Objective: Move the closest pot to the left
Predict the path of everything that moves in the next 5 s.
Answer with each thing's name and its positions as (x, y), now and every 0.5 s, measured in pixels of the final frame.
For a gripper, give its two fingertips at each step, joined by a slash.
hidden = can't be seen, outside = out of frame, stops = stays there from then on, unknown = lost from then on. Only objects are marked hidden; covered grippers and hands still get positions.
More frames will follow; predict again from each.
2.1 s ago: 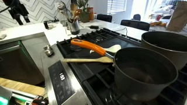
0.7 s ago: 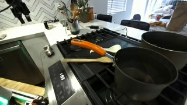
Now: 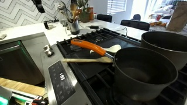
gripper: (43, 13)/(41, 12) (62, 20)/(63, 16) (69, 23)/(70, 18) (71, 24)/(72, 19) (80, 26)/(85, 20) (89, 23)/(98, 14) (87, 38)/(100, 26) (87, 40)/(100, 28) (92, 52)/(103, 41) (96, 59)/(104, 47) (103, 58)/(107, 52)

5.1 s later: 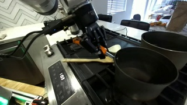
dark saucepan with orange handle: (140, 71) (140, 70) (135, 63) (128, 54) (105, 36) (87, 29) (76, 28) (73, 29) (71, 31) (70, 33) (69, 33)
gripper: (103, 58)/(107, 53) (104, 58)/(106, 53) (103, 49)/(106, 45) (97, 42)/(99, 39) (79, 29)/(81, 28) (69, 26)/(69, 26) (61, 24)/(59, 24) (61, 26)/(59, 26) (60, 29)/(58, 29) (59, 30)/(57, 30) (60, 32)/(57, 32)

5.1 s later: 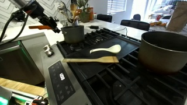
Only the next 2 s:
gripper: (60, 32)/(57, 32) (59, 37)/(56, 37) (59, 36)/(52, 35) (44, 19)/(35, 21) (15, 7)/(7, 9)

